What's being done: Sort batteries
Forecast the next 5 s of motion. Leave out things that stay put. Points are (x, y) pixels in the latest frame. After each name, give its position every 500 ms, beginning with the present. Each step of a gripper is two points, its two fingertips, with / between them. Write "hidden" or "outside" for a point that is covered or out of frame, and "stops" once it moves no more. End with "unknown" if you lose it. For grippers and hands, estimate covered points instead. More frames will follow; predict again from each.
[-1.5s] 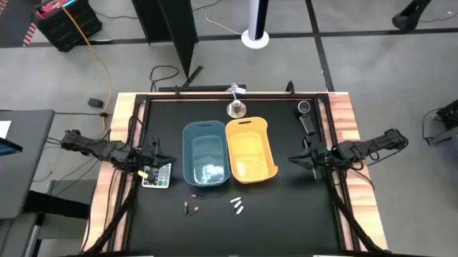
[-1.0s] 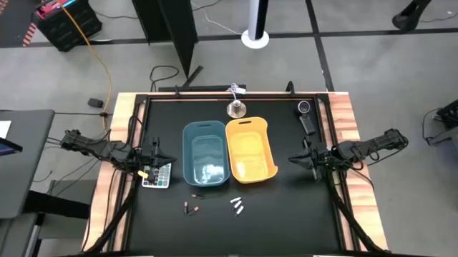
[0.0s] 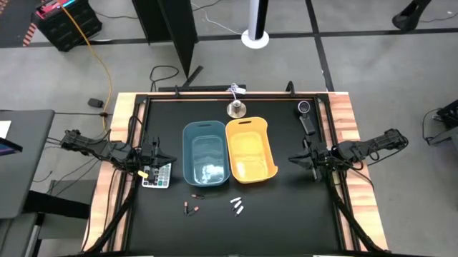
left gripper: (177, 158)/(177, 160) (165, 161)/(164, 162) (152, 163)/(152, 165) (176, 185)/(176, 187) (180, 202)/(179, 205) (183, 204)/(179, 212) (183, 204)/(185, 211) (182, 204)/(192, 209) stops
right gripper: (288, 159)/(288, 158) (288, 158)/(288, 157) (289, 158)/(289, 156) (290, 152)/(290, 151) stops

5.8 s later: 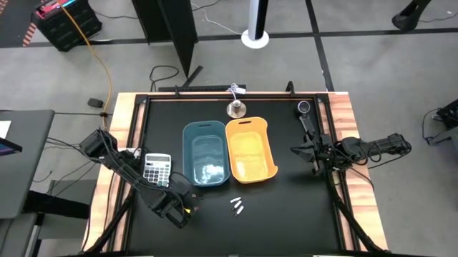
black and copper battery: hidden hidden hidden hidden hidden (203, 148) (205, 141) stops
left gripper: (184, 206)/(188, 208) (190, 184)/(193, 187) (196, 162)/(198, 166) (195, 166)/(199, 171) (189, 188)/(198, 195) (187, 203)/(197, 211) (188, 205)/(198, 213) stops

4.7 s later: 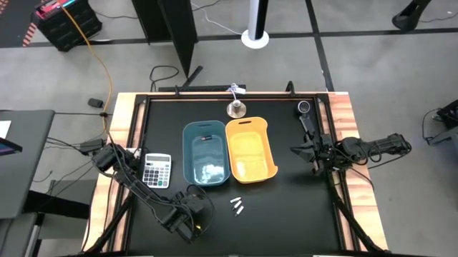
left gripper: (191, 208)/(195, 213) (190, 208)/(193, 212) (194, 176)/(197, 180) (194, 158)/(201, 164) (185, 183)/(193, 189) (187, 200)/(195, 208) (192, 197)/(198, 206) (194, 195)/(199, 203) (194, 192)/(200, 202) stops

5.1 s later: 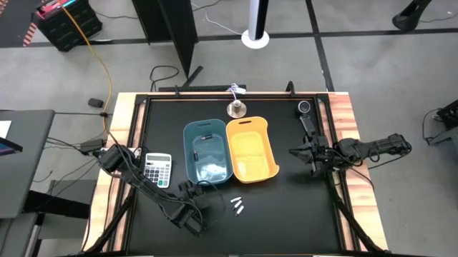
white battery: (239, 211) (239, 211) (239, 211) (239, 211) (239, 211) (239, 211) (239, 211) hidden hidden hidden (239, 220)
left gripper: (197, 194)/(198, 198) (198, 191)/(200, 195) (203, 178)/(204, 182) (206, 148)/(210, 156) (196, 150)/(207, 167) (191, 158)/(201, 176) (187, 166)/(196, 185) (185, 171)/(194, 190) stops
right gripper: (288, 151)/(288, 149) (288, 152)/(288, 149) (289, 153)/(289, 151) (292, 158)/(291, 153) (288, 167)/(285, 154) (267, 191)/(262, 180) (246, 214)/(240, 205) (242, 215)/(236, 208) (242, 214)/(236, 208) (241, 213)/(237, 209) (241, 217)/(238, 214)

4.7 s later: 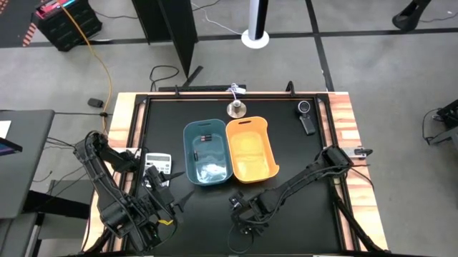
white battery: hidden (239, 220) hidden hidden (260, 151) stops
right gripper: (241, 212)/(238, 209) (241, 221)/(238, 218) (255, 174)/(251, 171) (262, 157)/(255, 153) (250, 191)/(242, 185) (242, 208)/(235, 202) stops

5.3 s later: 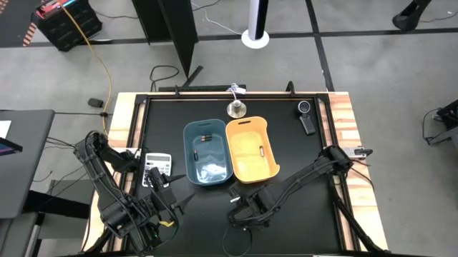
white battery: (261, 151) (261, 151) (261, 151) (262, 151) (261, 151) (259, 152) (253, 158) (250, 158) (252, 158) (256, 157) (260, 156)
white battery: hidden hidden hidden (251, 159) (250, 159) (248, 159) (240, 162) stops
right gripper: (241, 206)/(238, 202) (245, 176)/(242, 173) (248, 170)/(241, 165) (241, 195)/(236, 189) (239, 199)/(235, 192) (240, 199)/(235, 191) (239, 203)/(234, 195) stops

